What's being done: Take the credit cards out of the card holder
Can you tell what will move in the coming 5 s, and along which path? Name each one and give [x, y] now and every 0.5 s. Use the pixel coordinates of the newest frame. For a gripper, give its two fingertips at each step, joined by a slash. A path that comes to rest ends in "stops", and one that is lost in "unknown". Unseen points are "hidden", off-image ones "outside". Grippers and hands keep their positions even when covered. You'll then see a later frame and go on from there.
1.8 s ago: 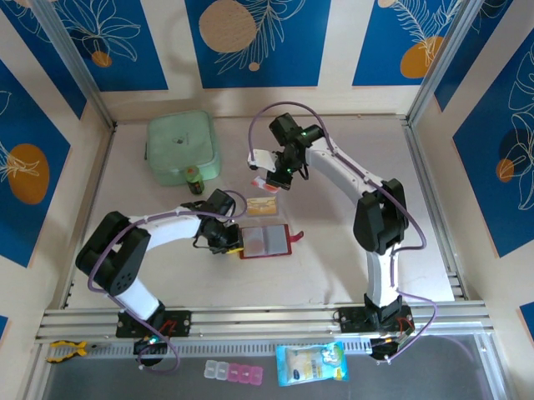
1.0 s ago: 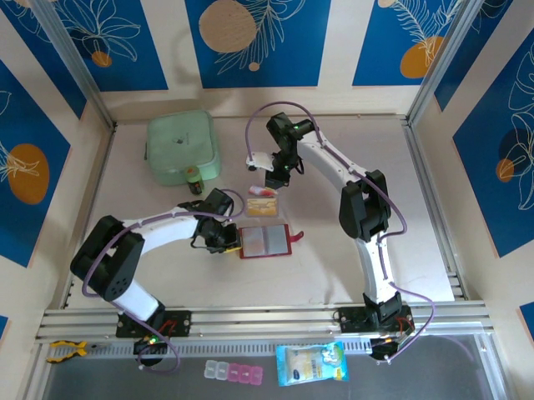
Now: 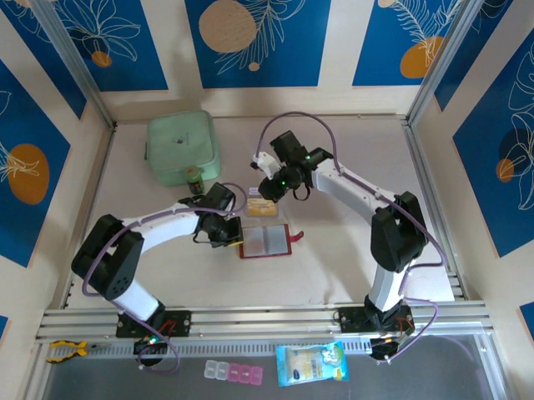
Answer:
robot's left gripper: [239, 239]/[240, 238] [241, 239]/[242, 239] [241, 239]/[241, 239] [240, 242]/[240, 242] [239, 242]/[240, 242] [239, 242]/[240, 242] [239, 242]/[240, 242] [239, 238]/[239, 237] [245, 238]/[251, 236] [250, 239]/[255, 237] [253, 238]/[256, 237]
robot's right gripper: [269, 186]/[270, 184] [272, 204]/[273, 204] [270, 210]/[273, 211] [268, 218]/[274, 219] [259, 228]/[265, 230] [258, 233]/[263, 234] [263, 234]/[268, 234] stops

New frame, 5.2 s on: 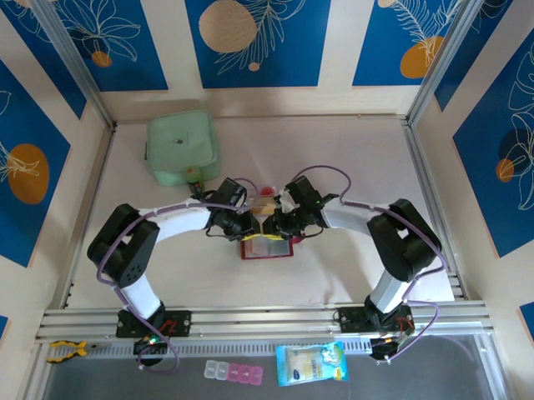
robot's left gripper: [255, 234]/[259, 232] [266, 228]/[274, 225] [274, 232]/[279, 230] [276, 230]/[285, 227] [273, 231]/[282, 227] [256, 228]/[266, 224] [246, 233]/[251, 231] [245, 236]/[249, 234] [246, 238]/[247, 238] stops
robot's right gripper: [267, 227]/[271, 229] [283, 212]/[289, 214] [295, 216]/[300, 218] [296, 217]/[302, 219] [293, 220]/[299, 222] [282, 224]/[287, 225] [271, 234]/[276, 236] [276, 238]/[280, 239] [281, 237]/[285, 238] [283, 239]/[287, 240] [275, 233]/[280, 234]

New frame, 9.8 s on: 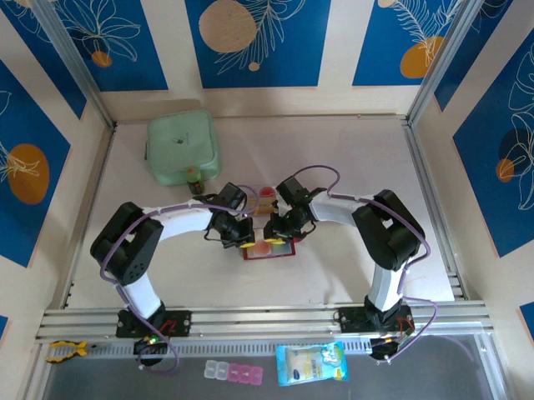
red and white card: [261, 242] [261, 242] [261, 242] [270, 241] [273, 238] [273, 225] [273, 207] [268, 187] [265, 186] [264, 187] [262, 192]
robot's left gripper: [253, 242]/[253, 242] [252, 242]/[253, 242] [252, 242]/[253, 242] [252, 243]/[252, 242] [250, 245]/[250, 245] [246, 238]/[247, 238] [235, 235]/[237, 234] stops
robot's right gripper: [271, 234]/[276, 235] [269, 234]/[273, 236] [271, 232]/[271, 232] [281, 230]/[281, 230] [283, 228]/[283, 228] [282, 221]/[282, 221] [285, 201]/[285, 200] [278, 176]/[278, 176] stops

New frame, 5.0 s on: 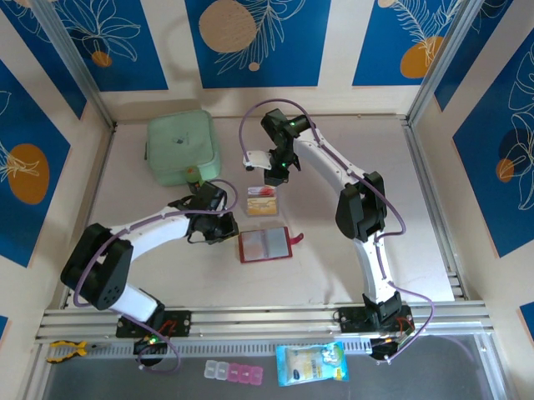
robot's left gripper: [233, 232]/[236, 231] [237, 232]/[238, 232] [239, 233]/[239, 233] [240, 238]/[241, 238] [240, 244]/[241, 244] [238, 243]/[239, 243] [238, 243]/[239, 242] [238, 243]/[239, 242] [238, 242]/[239, 242] [242, 235]/[245, 234] [247, 241]/[252, 238]
robot's right gripper: [275, 178]/[275, 174] [272, 180]/[274, 179] [273, 194]/[275, 195] [262, 210]/[266, 211] [258, 220]/[265, 221] [255, 231]/[261, 232] [253, 237]/[259, 238] [258, 238]/[264, 239] [262, 240]/[268, 240] stops

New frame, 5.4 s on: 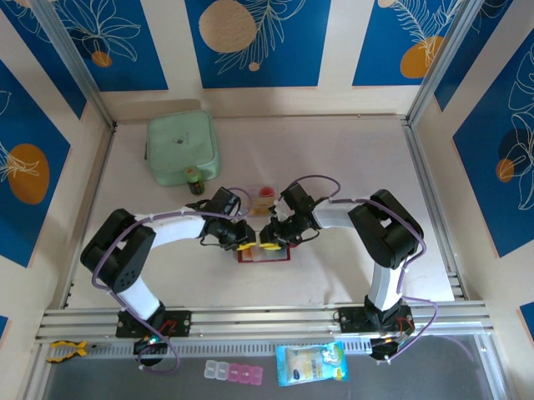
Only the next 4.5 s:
robot's left gripper: [250, 243]/[255, 241] [252, 243]/[255, 241] [264, 234]/[267, 233] [276, 234]/[280, 233] [280, 231]/[287, 229] [257, 230]/[262, 228] [240, 240]/[244, 238] [239, 244]/[242, 243] stops
robot's right gripper: [264, 239]/[268, 241] [267, 234]/[272, 236] [277, 222]/[282, 224] [287, 223]/[293, 226] [292, 221]/[298, 224] [281, 230]/[287, 232] [266, 232]/[271, 234] [264, 234]/[269, 235] [261, 236]/[266, 237] [260, 239]/[265, 240]

